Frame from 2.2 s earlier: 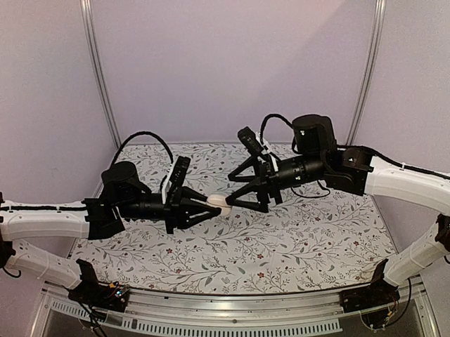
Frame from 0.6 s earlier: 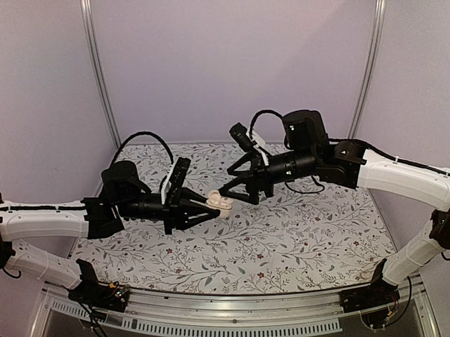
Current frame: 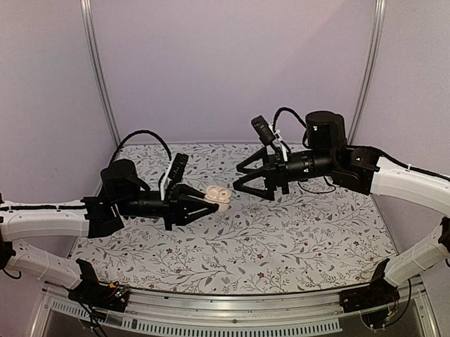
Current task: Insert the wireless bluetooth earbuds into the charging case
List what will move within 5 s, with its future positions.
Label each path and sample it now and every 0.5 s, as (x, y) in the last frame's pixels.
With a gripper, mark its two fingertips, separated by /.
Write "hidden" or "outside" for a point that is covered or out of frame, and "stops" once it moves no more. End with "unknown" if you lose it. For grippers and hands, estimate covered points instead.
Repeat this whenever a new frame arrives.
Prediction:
cream earbud charging case: (218, 198) (216, 191) (215, 187) (214, 183) (214, 183) (214, 183) (214, 183) (215, 185) (222, 191) (228, 193) (256, 183)
robot's left gripper: (215, 202)/(215, 206) (213, 195)/(213, 199) (212, 190)/(213, 194) (212, 187)/(212, 191) (212, 185)/(212, 189) (212, 186)/(213, 190) (213, 187)/(213, 190) (210, 185)/(212, 193) (209, 186)/(212, 194) (218, 183)/(222, 189) (210, 169)/(217, 175)
robot's right gripper: (235, 185)/(237, 169) (238, 192)/(235, 180) (229, 195)/(227, 185) (222, 198)/(221, 190) (220, 198)/(220, 191) (218, 196)/(218, 190) (217, 194)/(218, 190) (218, 195)/(218, 191) (224, 203)/(225, 198) (230, 203)/(231, 199) (257, 193)/(259, 190)

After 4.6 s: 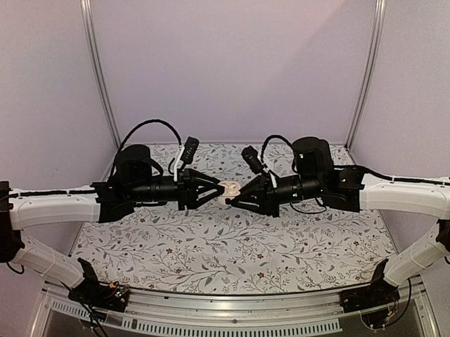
cream earbud charging case: (229, 193) (261, 181) (289, 168) (291, 168) (292, 167) stops
robot's left gripper: (219, 182)/(223, 189) (212, 168)/(219, 174) (243, 188)/(250, 192) (256, 196)/(261, 199) (261, 211)/(264, 213) (251, 221)/(254, 224) (230, 230)/(234, 233) (249, 220)/(255, 223) (256, 216)/(259, 218) (248, 224)/(250, 226) (218, 237)/(219, 240)
robot's right gripper: (231, 203)/(233, 199) (263, 189)/(265, 186) (290, 176)/(292, 174) (291, 177)/(294, 175) (293, 177)/(295, 175) (295, 176)/(297, 174) (294, 177)/(296, 175) (295, 178)/(297, 176) (296, 178)/(298, 176) (297, 178)/(299, 176) (294, 180)/(296, 178)

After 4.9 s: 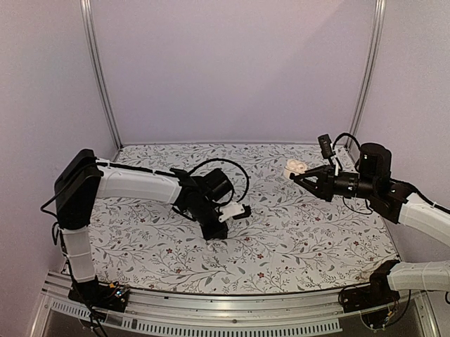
cream earbud charging case: (295, 169) (293, 171) (292, 172) (291, 173) (291, 174) (291, 173) (291, 173) (291, 174) (285, 173) (269, 178) (260, 180)
white earbud: (195, 261) (195, 261) (195, 261) (195, 261) (195, 261) (195, 261) (195, 261) hidden hidden hidden (245, 166)
robot's left gripper: (223, 235)/(224, 238) (206, 217)/(210, 225) (165, 246)/(176, 252) (172, 264)/(183, 269) (174, 266)/(183, 270) (175, 267)/(182, 270) (178, 267)/(183, 270) (180, 262)/(184, 264) (198, 201)/(202, 203) (224, 166)/(228, 169) (245, 166)/(249, 170)
robot's right gripper: (295, 178)/(297, 176) (293, 180)/(295, 178) (293, 181)/(294, 179) (292, 182)/(294, 180) (292, 182)/(294, 180) (292, 182)/(294, 180) (292, 182)/(294, 180) (292, 182)/(294, 180) (287, 183)/(289, 180) (269, 191)/(270, 185) (261, 193)/(262, 187)

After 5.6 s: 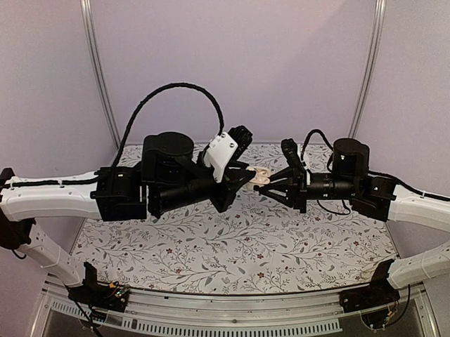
cream earbud charging case: (258, 178) (258, 179) (258, 181) (258, 182) (258, 180) (258, 179) (257, 179) (255, 182) (251, 189) (251, 192) (252, 193)
white earbud: (251, 169) (251, 170) (252, 172) (252, 173) (253, 175) (254, 176) (252, 177) (249, 180) (245, 188) (245, 189) hidden
robot's left gripper: (249, 169)/(253, 173) (249, 170)/(253, 174) (250, 172)/(254, 176) (250, 173)/(253, 178) (249, 173)/(253, 178) (248, 173)/(254, 181) (239, 166)/(254, 186) (216, 151)/(236, 183) (229, 170)/(247, 200) (228, 167)/(246, 191) (230, 170)/(247, 192)
robot's right gripper: (259, 190)/(261, 184) (259, 191)/(261, 186) (260, 193)/(261, 187) (260, 193)/(261, 188) (260, 191)/(262, 186) (261, 190)/(262, 185) (261, 186)/(262, 181) (258, 194)/(258, 189) (256, 200)/(255, 194) (256, 203)/(255, 198) (256, 204)/(255, 198)

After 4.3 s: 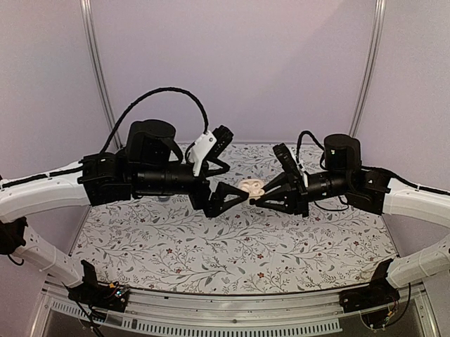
cream earbud charging case: (251, 191) (251, 193) (252, 193) (252, 190) (276, 177) (296, 169) (312, 164) (313, 165) (313, 165) (311, 167) (310, 169)
white earbud: (245, 189) hidden hidden hidden (276, 172) (292, 167) (308, 162) (309, 163) (309, 163) (308, 165) (306, 167)
robot's left gripper: (229, 169)/(247, 195) (229, 169)/(247, 191) (228, 167)/(248, 188) (229, 165)/(247, 188) (215, 160)/(236, 174) (248, 188)/(258, 200) (263, 198)/(269, 209) (264, 209)/(267, 214) (243, 218)/(244, 220) (204, 243)/(207, 246) (199, 243)/(205, 249)
robot's right gripper: (256, 202)/(255, 197) (256, 204)/(255, 198) (256, 203)/(255, 197) (256, 201)/(255, 195) (280, 185)/(281, 181) (304, 173)/(306, 171) (312, 174)/(313, 172) (314, 173)/(315, 171) (314, 174)/(315, 172) (311, 176)/(312, 174) (310, 178)/(311, 176)

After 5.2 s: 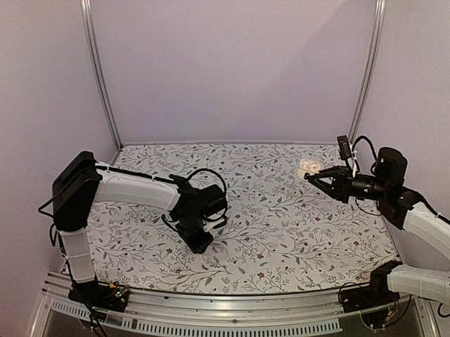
cream earbud charging case: (309, 169) (309, 169) (309, 170) (309, 170) (309, 171) (306, 171) (293, 171) (262, 177) (250, 186) stops
white earbud: (306, 167) (306, 167) (306, 168) (305, 168) (305, 169) (303, 169) (289, 169) (257, 175) (245, 184) hidden hidden
white earbud: (210, 246) (210, 246) (210, 246) (210, 246) (210, 246) hidden hidden hidden hidden (258, 175) (259, 175)
robot's left gripper: (195, 244)/(202, 252) (193, 233)/(200, 243) (198, 238)/(203, 246) (197, 240)/(202, 247) (197, 241)/(200, 245) (198, 239)/(200, 242) (210, 188)/(212, 191) (238, 164)/(240, 167) (256, 169)/(258, 172) (257, 176)/(259, 179) (258, 174)/(259, 177)
robot's right gripper: (310, 178)/(311, 176) (310, 178)/(311, 176) (310, 179)/(311, 177) (310, 180)/(311, 178) (310, 180)/(311, 178) (309, 181)/(310, 178) (293, 181)/(293, 179) (261, 188)/(262, 184) (249, 199)/(250, 193) (252, 195)/(253, 189) (251, 194)/(252, 187)

